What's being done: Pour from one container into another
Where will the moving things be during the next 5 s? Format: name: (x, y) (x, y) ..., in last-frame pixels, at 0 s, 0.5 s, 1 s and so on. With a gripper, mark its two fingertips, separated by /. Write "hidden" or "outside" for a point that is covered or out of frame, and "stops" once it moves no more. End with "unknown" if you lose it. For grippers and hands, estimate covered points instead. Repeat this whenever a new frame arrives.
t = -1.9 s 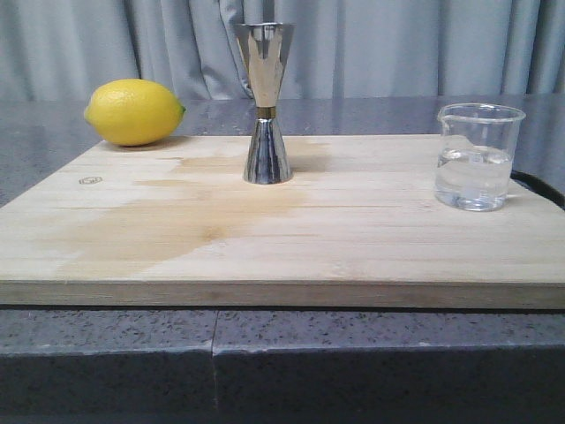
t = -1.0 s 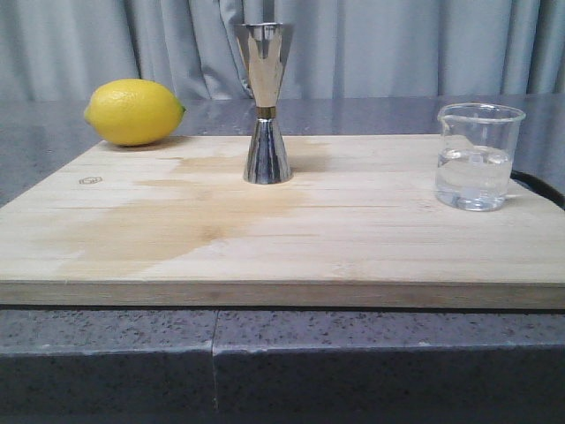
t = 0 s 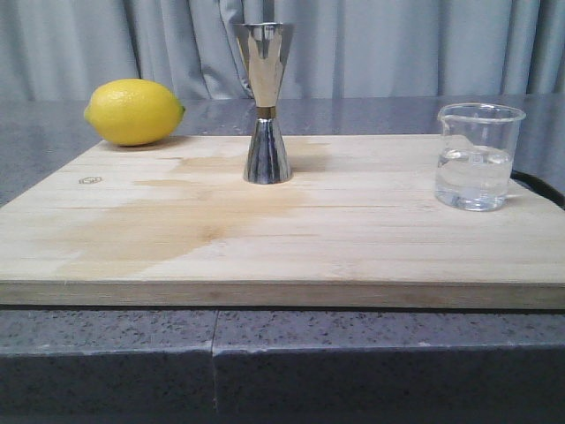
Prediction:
steel double-cone jigger: (266, 103) (266, 103) (266, 103) (266, 103) (266, 103) (266, 103) (266, 103) (266, 103) (266, 103) (267, 104) (273, 93)
robot's left gripper: outside outside outside outside outside outside (172, 88)/(194, 91) (216, 124)/(236, 131) (276, 113)/(294, 119) (297, 128)/(309, 133) (304, 120)/(308, 122)
robot's right gripper: outside outside outside outside outside outside outside outside outside outside (562, 191)/outside

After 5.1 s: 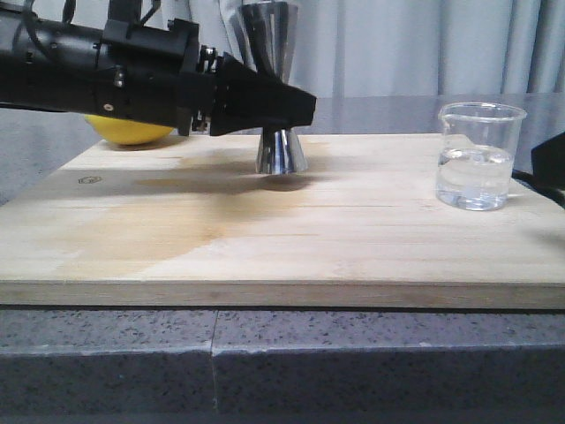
steel double-cone jigger: (275, 87) (282, 25) (282, 26) (281, 31) (281, 31) (281, 33) (280, 42) (279, 52) (278, 64) (284, 68) (288, 70)
small clear glass beaker: (478, 156) (478, 156) (478, 156) (478, 156) (479, 155) (472, 142) (431, 82) (407, 45) hidden hidden hidden
robot's left gripper: (307, 110)/(311, 111) (315, 40)/(320, 38) (316, 41)/(320, 39) (315, 47)/(319, 45) (315, 47)/(319, 46) (315, 47)/(319, 46) (315, 54)/(319, 53) (313, 74)/(315, 74) (312, 80)/(314, 80) (314, 84)/(317, 85) (322, 85)/(325, 86)
robot's right gripper: (549, 193)/outside (505, 190)/outside (449, 188)/(508, 170) (435, 190)/(494, 173) (435, 188)/(483, 174) (435, 181)/(477, 168) (415, 138)/(457, 126) (355, 38)/(393, 24) outside outside outside

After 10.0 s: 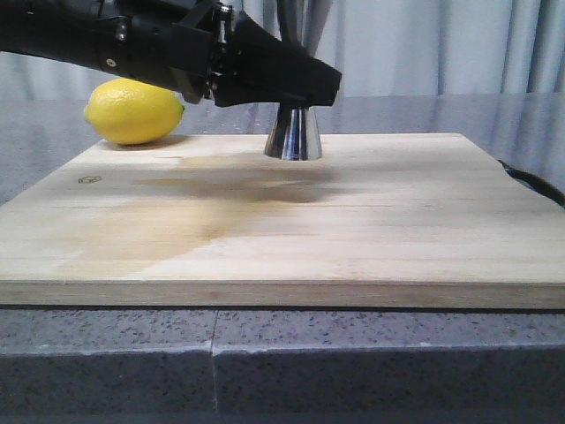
steel double-cone jigger: (298, 73) (298, 73) (298, 73) (298, 73) (298, 73) (298, 73) (298, 73) (298, 73) (298, 73) (289, 71) (273, 67)
small clear glass beaker: hidden hidden hidden hidden hidden (422, 19) (400, 94) (389, 115) (386, 124) stops
robot's left gripper: (332, 86)/(335, 87) (332, 86)/(335, 87) (332, 86)/(335, 87) (332, 86)/(335, 87) (332, 86)/(335, 87) (332, 86)/(335, 87) (332, 86)/(335, 87) (332, 86)/(335, 87) (332, 86)/(335, 87) (332, 86)/(335, 87) (318, 84)/(320, 85)
robot's right gripper: outside outside outside outside outside (394, 56)/(424, 41) (374, 129)/(400, 117) (359, 152)/(383, 142) (359, 163)/(384, 151) (356, 149)/(394, 134) outside

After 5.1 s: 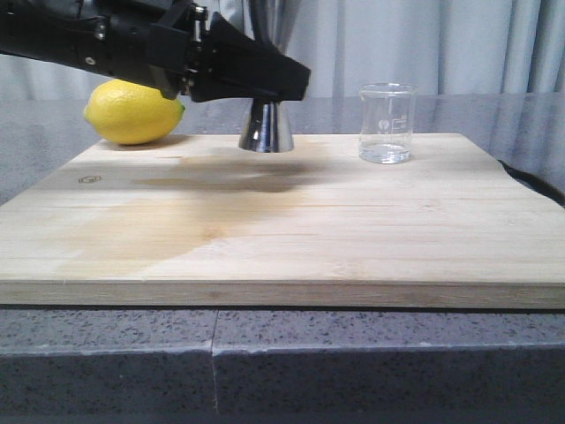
steel double-cone jigger: (269, 66) (248, 83) (228, 101) (222, 105) (219, 107) (217, 107) (217, 108) stops
robot's left gripper: (304, 83)/(307, 83) (263, 85)/(265, 86) (255, 115)/(258, 117) (253, 122)/(256, 124) (253, 126)/(255, 130) (253, 129)/(254, 132) (252, 130)/(254, 133) (252, 131)/(254, 135) (252, 133)/(253, 137) (251, 135)/(253, 140) (249, 140)/(251, 153)

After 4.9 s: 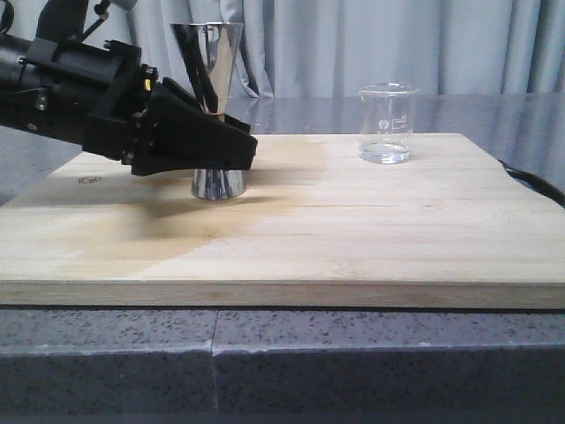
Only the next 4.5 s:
robot's left gripper: (249, 142)/(251, 154) (249, 132)/(254, 146) (238, 87)/(243, 95) (208, 107)/(210, 113) (108, 32)/(108, 25) outside stops

